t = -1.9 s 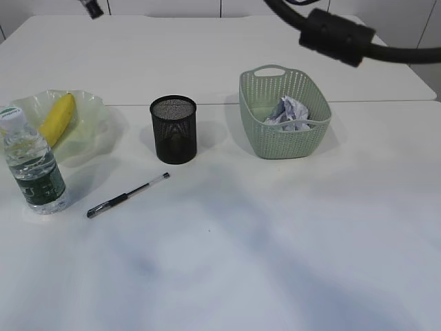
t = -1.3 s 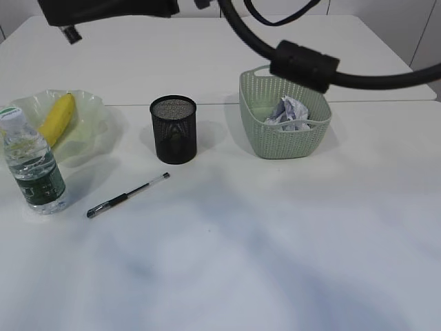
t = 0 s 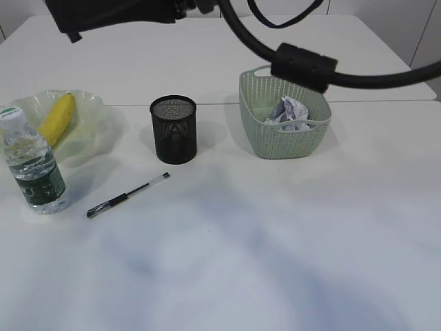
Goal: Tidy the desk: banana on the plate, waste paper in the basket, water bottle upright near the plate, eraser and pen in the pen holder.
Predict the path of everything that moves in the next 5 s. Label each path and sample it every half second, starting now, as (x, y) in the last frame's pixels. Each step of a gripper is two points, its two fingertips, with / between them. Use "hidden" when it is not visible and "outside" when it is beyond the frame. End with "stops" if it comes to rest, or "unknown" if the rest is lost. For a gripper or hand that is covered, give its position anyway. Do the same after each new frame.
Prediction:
clear pen with black cap: (56, 7) (56, 7) (107, 21) (132, 29) (146, 45) (163, 52) (174, 71) (178, 90) (175, 102) (177, 120) (177, 120)
robot's left gripper: outside outside outside outside (163, 36)/(166, 37) (181, 52)/(183, 53) (194, 62)/(196, 63) (194, 91)/(196, 92) (187, 92)/(195, 95) (187, 90)/(198, 94) (174, 9)/(187, 13)
robot's right gripper: (53, 14)/(65, 13) (102, 10)/(116, 12) (214, 65)/(225, 58) (276, 96)/(288, 88) (337, 172)/(349, 161) (344, 180)/(356, 168) stops

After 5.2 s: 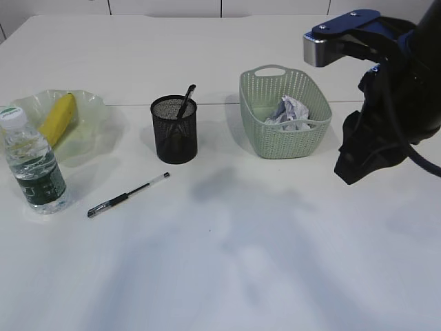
robot's left gripper: outside (127, 16)/(142, 20) (167, 32)/(180, 40) (140, 139)/(150, 147) (132, 171)/(143, 178) (134, 187)/(144, 194) (120, 192)/(130, 198) (123, 195)/(132, 202) (124, 206)/(133, 213) (126, 208)/(132, 213) (125, 216)/(127, 217)
robot's right gripper: (345, 176)/(358, 164) (343, 177)/(355, 165) (338, 178)/(351, 166) (335, 179)/(348, 168) stops

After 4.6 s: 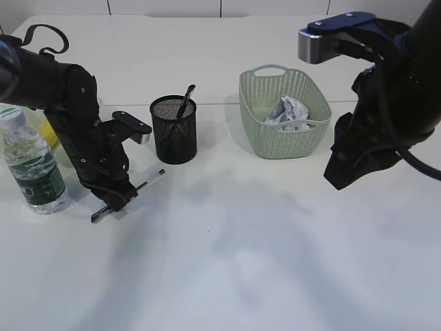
clear pen with black cap: (128, 196) (119, 187) (110, 177) (118, 169) (136, 161) (154, 154) (154, 149) (162, 142) (178, 136) (195, 132) (199, 133)
robot's left gripper: (128, 211)/(131, 213) (122, 214)/(124, 215) (116, 198)/(118, 199) (129, 167)/(131, 168) (166, 189)/(168, 191) (150, 173)/(152, 175) (148, 171)/(150, 173) (158, 160)/(160, 162) (178, 156)/(180, 158) (193, 156)/(196, 158) (198, 157)/(200, 159)
robot's right gripper: (334, 181)/(347, 170) (334, 181)/(347, 170) (334, 181)/(346, 170) (353, 209)/(366, 196) (361, 228)/(373, 213) (309, 220)/(323, 210) (259, 183)/(274, 184) (250, 165)/(262, 173) (248, 156)/(261, 166) (233, 94)/(245, 107) (228, 112)/(241, 125)

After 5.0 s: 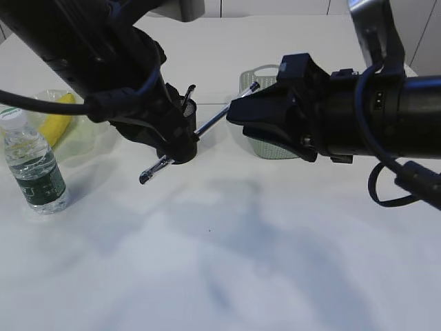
clear pen with black cap: (199, 133) (201, 133) (204, 136) (206, 137) (206, 137) (208, 141) (213, 140) (220, 123) (238, 80) (255, 31) (232, 2)
robot's left gripper: (198, 157)/(200, 159) (199, 157)/(202, 159) (205, 159)/(208, 161) (205, 160)/(208, 162) (205, 160)/(207, 162) (203, 158)/(211, 163) (192, 146)/(212, 162) (121, 66)/(152, 81) (85, 146)/(114, 162) (97, 106)/(128, 115) (109, 82)/(140, 86)
robot's right gripper: (228, 114)/(241, 126) (225, 94)/(237, 108) (225, 104)/(237, 117) (223, 104)/(228, 110) (221, 105)/(223, 108) (221, 111)/(223, 113) (222, 113)/(224, 115) (238, 84)/(240, 87) (281, 23)/(282, 27) outside outside

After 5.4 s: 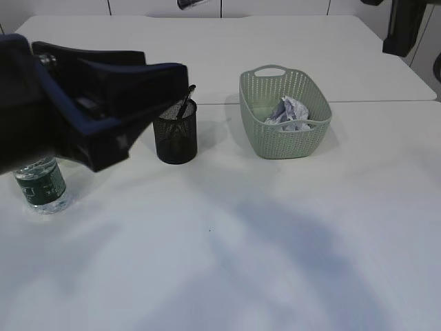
robot's left gripper: (169, 71)/(203, 80) (203, 43)/(240, 50) (233, 40)/(271, 51) (256, 22)/(294, 30) outside outside outside outside outside outside outside

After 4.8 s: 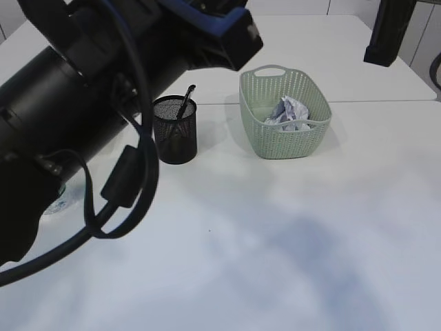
clear pen with black cap: hidden hidden hidden hidden (154, 50) (155, 56) (157, 67) (162, 80) (167, 94) (172, 108) (175, 117)
robot's left gripper: outside outside outside outside (161, 28)/(165, 28) (171, 73)/(174, 73) (165, 72)/(168, 72) (168, 86)/(171, 86) (167, 91)/(170, 92) (165, 101)/(174, 102) (158, 94)/(178, 97)
robot's right gripper: outside outside outside outside/(318, 22) (337, 130)/(361, 127) (362, 151)/(386, 144) stops

